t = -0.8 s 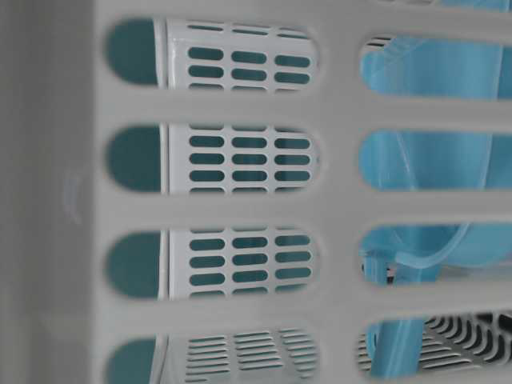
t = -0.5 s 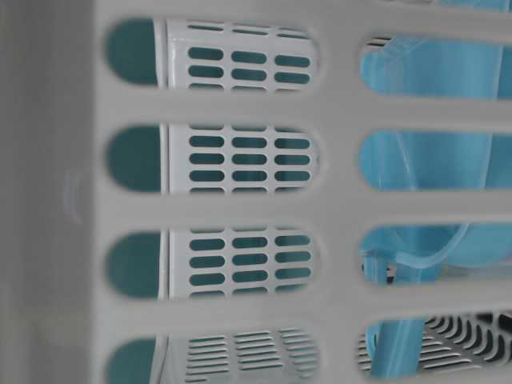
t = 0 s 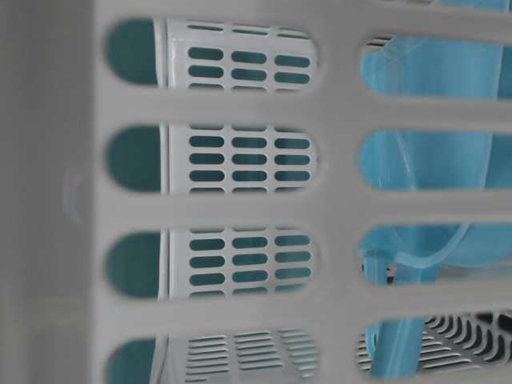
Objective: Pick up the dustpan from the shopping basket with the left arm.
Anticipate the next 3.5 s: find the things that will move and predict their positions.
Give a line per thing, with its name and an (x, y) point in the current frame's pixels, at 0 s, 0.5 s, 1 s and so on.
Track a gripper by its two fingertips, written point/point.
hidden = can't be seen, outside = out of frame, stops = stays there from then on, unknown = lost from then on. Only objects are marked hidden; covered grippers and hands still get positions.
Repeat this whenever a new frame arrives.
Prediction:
blue plastic dustpan: (440, 148) (440, 148) (440, 148) (437, 142) (431, 133) hidden hidden hidden
left gripper: outside (214, 312)/(206, 291) (373, 335)/(322, 292) (451, 337)/(390, 295) (421, 318)/(386, 299) outside outside outside

